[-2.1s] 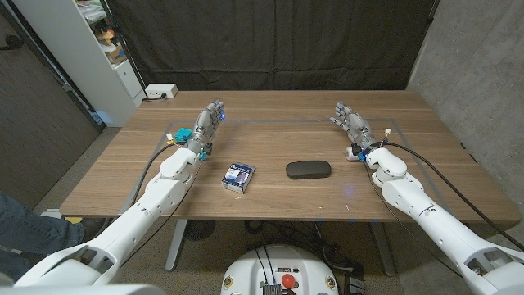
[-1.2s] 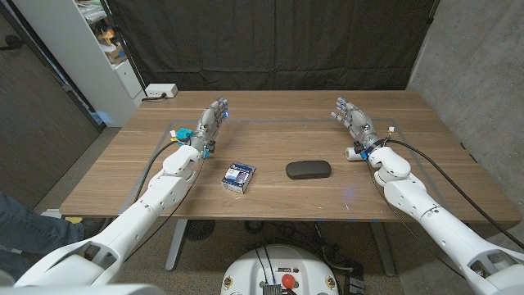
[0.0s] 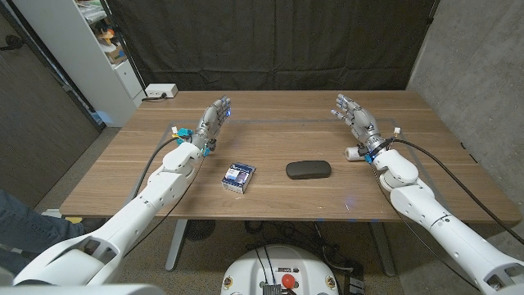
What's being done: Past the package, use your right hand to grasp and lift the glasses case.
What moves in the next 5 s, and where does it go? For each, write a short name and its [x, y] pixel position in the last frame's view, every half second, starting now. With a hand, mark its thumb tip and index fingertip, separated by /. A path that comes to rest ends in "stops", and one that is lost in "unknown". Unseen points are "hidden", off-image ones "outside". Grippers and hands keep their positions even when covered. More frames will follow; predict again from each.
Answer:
right robot hand: [332, 111]/[339, 95] [332, 111]/[340, 95] [332, 112]/[339, 95] [331, 113]/[338, 96] [330, 113]/[336, 97] [329, 114]/[334, 97] [328, 113]/[335, 96] [328, 113]/[334, 97] [327, 116]/[333, 100] [329, 117]/[333, 102] [329, 119]/[331, 104]

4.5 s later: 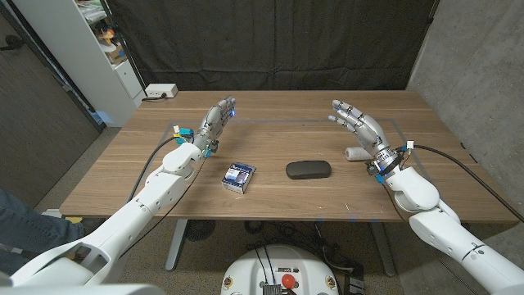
right robot hand: [329, 117]/[333, 102] [329, 119]/[331, 104] [329, 120]/[329, 106] [328, 122]/[327, 108] [326, 128]/[325, 112] [324, 134]/[322, 115] [322, 139]/[320, 117] [320, 143]/[317, 119] [318, 148]/[313, 122] [315, 153]/[308, 125] [314, 156]/[307, 128]

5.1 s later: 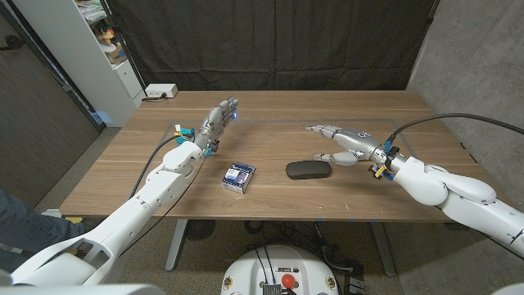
right robot hand: [314, 157]/[306, 129] [314, 160]/[306, 131] [315, 163]/[307, 133] [315, 166]/[307, 136] [316, 170]/[308, 139] [317, 172]/[308, 140] [316, 174]/[306, 142] [316, 175]/[305, 144] [317, 177]/[306, 146] [317, 178]/[306, 149] [317, 179]/[306, 151]

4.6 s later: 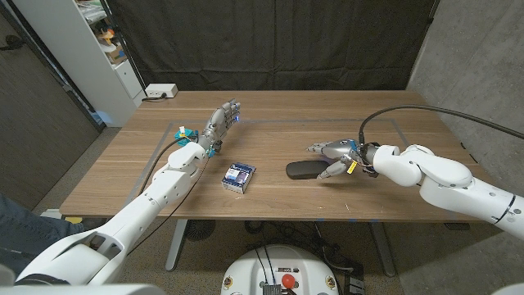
robot's right hand: [312, 163] [310, 165] [309, 166] [309, 168] [309, 169] [310, 169] [312, 173] [313, 174] [315, 174] stops

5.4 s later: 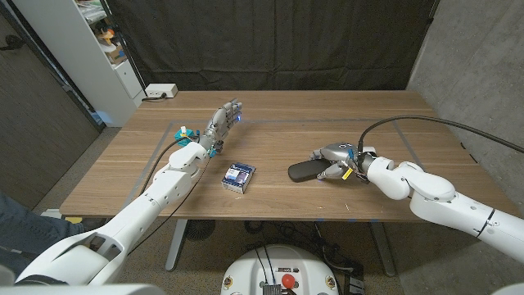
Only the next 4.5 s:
black glasses case: [310, 170] [310, 164] [309, 160] [310, 156] [311, 151] [310, 143] [309, 136] [309, 128] [308, 122] [307, 116]
right robot hand: [318, 177]/[311, 157] [318, 172]/[311, 152] [318, 168]/[310, 147] [319, 164]/[311, 143] [319, 159]/[312, 138] [319, 152]/[311, 130] [319, 144]/[311, 123] [318, 137]/[310, 116] [318, 131]/[309, 109] [317, 125]/[308, 102]

